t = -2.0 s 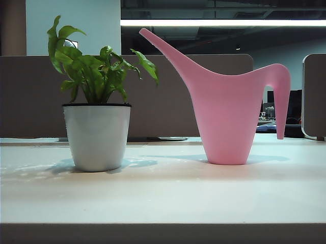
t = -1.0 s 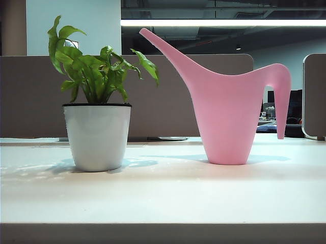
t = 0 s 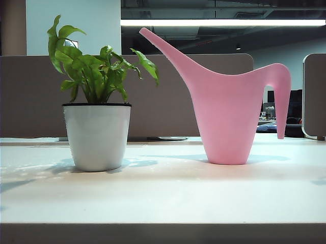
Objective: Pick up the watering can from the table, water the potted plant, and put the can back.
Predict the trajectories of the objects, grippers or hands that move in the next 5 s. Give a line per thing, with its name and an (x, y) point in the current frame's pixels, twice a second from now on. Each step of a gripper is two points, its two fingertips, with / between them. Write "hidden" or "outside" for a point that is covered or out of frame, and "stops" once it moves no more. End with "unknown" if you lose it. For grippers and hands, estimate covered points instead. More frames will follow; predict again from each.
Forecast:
pink watering can: (227, 101) (227, 101) (227, 101) (227, 101) (227, 101) (230, 100) (232, 62) (242, 59) (243, 49) (244, 32) (239, 27)
robot's right gripper: outside (295, 72)/(318, 72) (275, 103)/(307, 103) (265, 109)/(295, 108) (269, 103)/(289, 102) (273, 96)/(284, 95) (278, 47)/(290, 44) (282, 23)/(293, 16) (273, 3)/outside outside outside

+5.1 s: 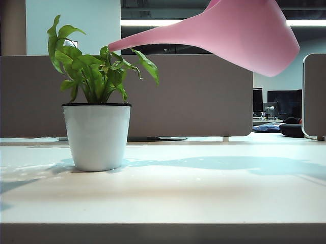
pink watering can: (238, 27) (244, 32) (248, 31) (234, 16) (238, 18) (243, 23) (235, 27) (227, 40) (226, 69) (225, 97) (219, 101)
robot's right gripper: outside outside outside outside outside outside outside (282, 6)/(294, 2) (274, 64)/(285, 65) (268, 97)/(279, 97) (262, 105)/(279, 106)

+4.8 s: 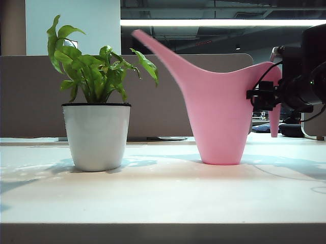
robot's left gripper: outside outside outside (37, 1)/(37, 1) outside outside outside outside outside outside outside
robot's right gripper: (262, 102)/(280, 102) (263, 104)/(284, 104) (268, 94)/(294, 93) (275, 90)/(308, 88) outside outside outside outside outside outside outside

